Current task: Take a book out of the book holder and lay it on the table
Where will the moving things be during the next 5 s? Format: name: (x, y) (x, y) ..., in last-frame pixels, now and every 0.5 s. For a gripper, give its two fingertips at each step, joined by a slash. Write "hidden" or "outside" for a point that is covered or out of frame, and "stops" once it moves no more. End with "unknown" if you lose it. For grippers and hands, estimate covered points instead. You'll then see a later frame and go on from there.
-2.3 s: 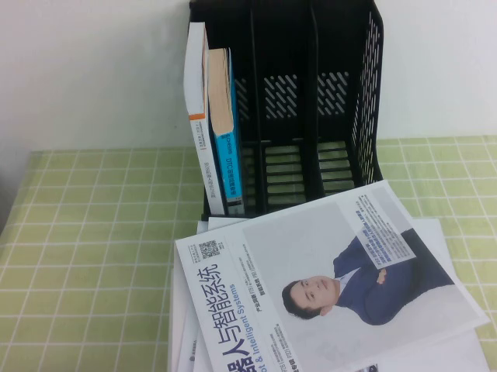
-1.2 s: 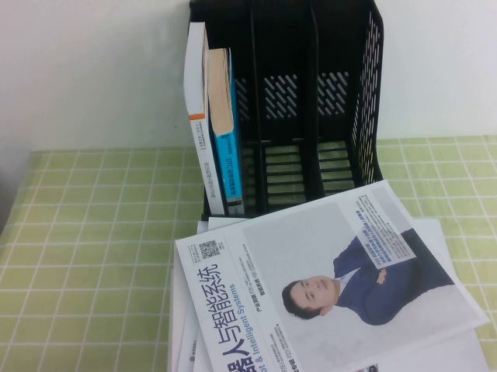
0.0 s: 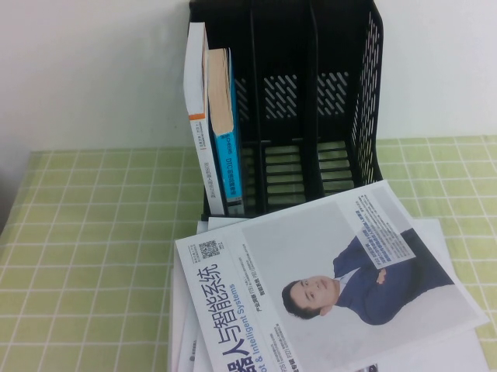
blue and grey book: (226, 130) (226, 130) (226, 130) (226, 130) (222, 130) (217, 128) (217, 127) (220, 125) (223, 117) (232, 49) (287, 4)
white book with orange trim: (204, 119) (204, 119) (204, 119) (204, 119) (199, 119) (195, 119) (193, 119) (192, 119) (193, 119) (200, 119) (225, 117)
robot's left gripper: outside outside (120, 121)/(120, 121) (199, 59)/(199, 59) (199, 84)/(199, 84) (184, 84)/(184, 84) (183, 84)/(183, 84) (182, 83)/(182, 83) (183, 84)/(183, 84) (187, 77)/(187, 77) (159, 15)/(159, 15)
robot's right gripper: outside outside outside (405, 180)/(411, 176) (261, 150)/(269, 145) (212, 147)/(241, 131) (203, 166)/(231, 151) (190, 130)/(220, 117) (212, 170)/(231, 161) (221, 52)/(237, 43) outside

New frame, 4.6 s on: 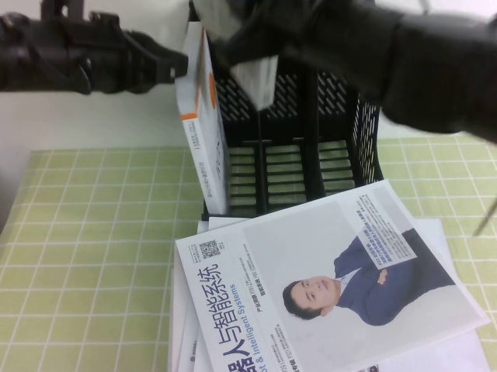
blue and grey book: (237, 19) (299, 0) hidden hidden (198, 58) (312, 108) (349, 157) (334, 205) (320, 254) (318, 281) (318, 295)
white book with orange trim: (203, 119) (231, 117) (260, 123) stops
robot's left gripper: (185, 62)/(185, 62) (151, 8)/(151, 8) (152, 18)/(152, 18) (155, 25)/(155, 25) (64, 21)/(64, 21) (26, 23)/(27, 23) (25, 22)/(25, 22) (33, 26)/(33, 26) (46, 33)/(46, 33) (49, 36)/(49, 36) (110, 131)/(110, 131)
robot's right gripper: outside outside outside outside (215, 6)/outside (348, 189)/(353, 167) (375, 164)/(379, 141) (338, 259)/(339, 239) (302, 314)/(308, 287) (267, 350)/(274, 300) (391, 259)/(391, 258)

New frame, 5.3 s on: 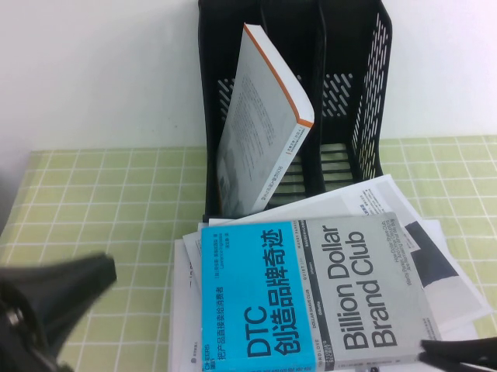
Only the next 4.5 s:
robot's left gripper: (110, 255)/(110, 255) (123, 312)/(123, 312) (91, 276)/(91, 276) outside outside stops
robot's right gripper: (415, 349)/(415, 349) (477, 335)/(477, 334) (477, 335)/(477, 335) (477, 335)/(477, 335) (477, 335)/(477, 335) (477, 335)/(477, 335) outside outside outside outside

